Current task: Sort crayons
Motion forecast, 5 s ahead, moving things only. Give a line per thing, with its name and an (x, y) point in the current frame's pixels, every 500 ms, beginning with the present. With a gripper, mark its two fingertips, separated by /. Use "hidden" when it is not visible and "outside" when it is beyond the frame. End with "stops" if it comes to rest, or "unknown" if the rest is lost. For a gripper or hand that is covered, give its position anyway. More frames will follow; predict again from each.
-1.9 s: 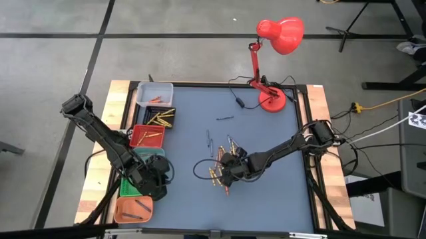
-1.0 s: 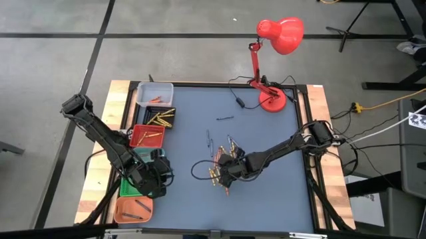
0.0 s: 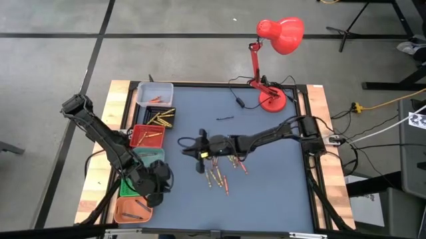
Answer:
brown crayon: (182, 153) (162, 154) (150, 153) (150, 151) (151, 153) (152, 155) (152, 155) (152, 155) hidden hidden hidden
robot's left gripper: (170, 188)/(170, 192) (168, 191)/(168, 195) (168, 190)/(168, 194) (168, 190)/(169, 194) (168, 190)/(169, 194) (169, 189)/(169, 193) (170, 188)/(170, 192) (179, 185)/(178, 189) (191, 178)/(190, 183) (204, 182)/(203, 186) (211, 173)/(209, 177)
robot's right gripper: (183, 153)/(183, 152) (156, 153)/(156, 152) (150, 153)/(150, 152) (150, 150)/(150, 149) (153, 153)/(153, 153) (153, 154)/(153, 152) (153, 154)/(153, 149) (178, 154)/(178, 149) (213, 149)/(213, 144) (241, 151)/(241, 146) (251, 160)/(252, 155)

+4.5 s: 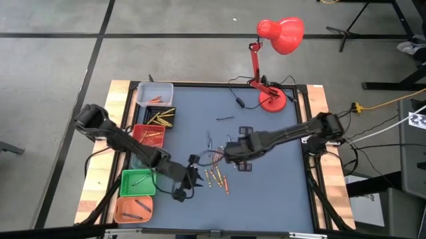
yellow-orange crayon: (208, 178) (208, 177) (207, 175) (206, 174) (206, 173) (200, 172) (184, 155) (156, 136) (154, 135) hidden hidden
robot's left gripper: (204, 182)/(203, 186) (211, 173)/(209, 177) (209, 172)/(208, 176) (205, 172)/(204, 175) (204, 173)/(204, 173) (195, 171)/(195, 171) (179, 155)/(179, 156) (147, 137)/(147, 138) (140, 134)/(141, 135) (141, 133)/(143, 136) (147, 135)/(149, 138)
robot's right gripper: (241, 151)/(241, 146) (251, 160)/(252, 155) (250, 168)/(251, 163) (248, 169)/(249, 164) (244, 171)/(245, 166) (240, 174)/(241, 170) (247, 179)/(249, 174) (249, 177)/(252, 173) (246, 181)/(249, 177) stops

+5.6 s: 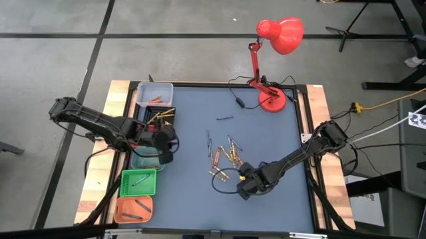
orange crayon: hidden (238, 174) (216, 171) (212, 170) (208, 169) (207, 169) (207, 169) (205, 169) (184, 138) hidden hidden
robot's left gripper: (177, 140)/(178, 144) (179, 147)/(179, 150) (188, 160)/(188, 163) (200, 167)/(200, 171) (203, 167)/(203, 171) (204, 168)/(204, 172) (204, 169)/(204, 170) (204, 169)/(204, 170) (191, 142)/(191, 142) (162, 96)/(162, 96) (154, 87)/(155, 87)
robot's right gripper: (249, 181)/(249, 181) (240, 180)/(241, 179) (215, 173)/(215, 172) (207, 170)/(208, 169) (207, 170)/(208, 169) (205, 170)/(205, 169) (205, 170)/(205, 169) (205, 173)/(206, 167) (220, 170)/(222, 162) stops

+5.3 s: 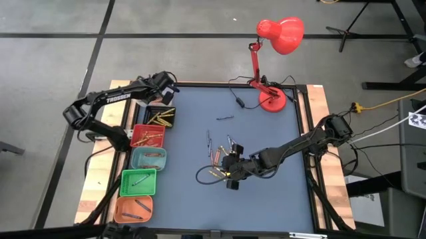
orange crayon: hidden hidden hidden hidden (241, 164) (240, 164) (237, 164) (228, 165) (212, 161) stops
robot's left gripper: (155, 88)/(156, 89) (155, 89)/(158, 91) (157, 91)/(160, 93) (157, 91)/(160, 93) (157, 91)/(160, 93) (164, 93)/(166, 94) (185, 97)/(187, 99) (200, 136)/(200, 139) (207, 160)/(206, 163) (212, 158)/(211, 162) (212, 158)/(211, 162)
robot's right gripper: (221, 170)/(222, 162) (226, 168)/(229, 161) (238, 167)/(242, 161) (243, 169)/(248, 163) (242, 170)/(246, 165) (244, 167)/(245, 166) (243, 165)/(243, 164) (227, 165)/(227, 164) (213, 162)/(213, 161) stops

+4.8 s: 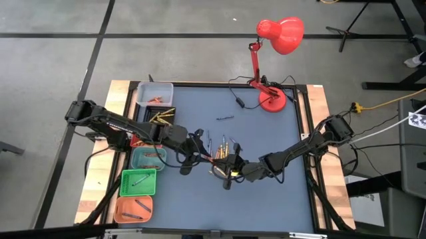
orange crayon: (210, 159) (210, 159) (208, 157) (208, 154) (208, 152) (193, 128) (172, 104) hidden hidden hidden hidden
robot's left gripper: (212, 158)/(211, 162) (212, 158)/(211, 162) (211, 160)/(211, 160) (211, 159)/(211, 160) (210, 152)/(210, 153) (196, 128)/(197, 128) (174, 91)/(175, 92) (161, 86)/(162, 87) (161, 87)/(164, 89) stops
robot's right gripper: (212, 161)/(212, 161) (211, 161)/(211, 160) (211, 161)/(211, 160) (211, 163)/(212, 160) (212, 165)/(214, 158) (220, 164)/(223, 158) (221, 164)/(223, 158) (222, 163)/(225, 157) (226, 159)/(229, 153) (231, 151)/(235, 146) (236, 149)/(239, 144)

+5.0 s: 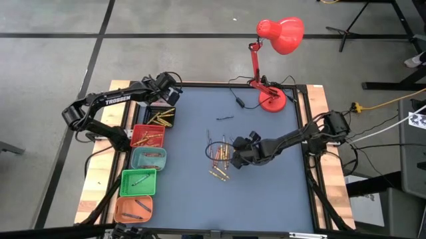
blue crayon: (237, 145) (236, 145) (235, 145) (234, 145) (231, 145) (221, 148) (209, 152) (203, 154) (202, 155) (202, 155) (196, 157)
robot's left gripper: (162, 88)/(165, 90) (163, 88)/(165, 90) (163, 89)/(166, 91) (168, 100)/(170, 102) (188, 107)/(190, 110) (196, 139)/(196, 142) (195, 154)/(194, 157) (197, 154)/(196, 158) (199, 154)/(198, 157) (198, 155)/(198, 156) (193, 161)/(193, 162)
robot's right gripper: (236, 149)/(239, 144) (238, 147)/(241, 143) (237, 148)/(240, 144) (238, 147)/(239, 147) (234, 146)/(234, 146) (223, 145)/(224, 144) (210, 157)/(210, 156) (206, 159)/(206, 158) (205, 158)/(205, 158) (205, 158)/(205, 158) (207, 161)/(207, 156)

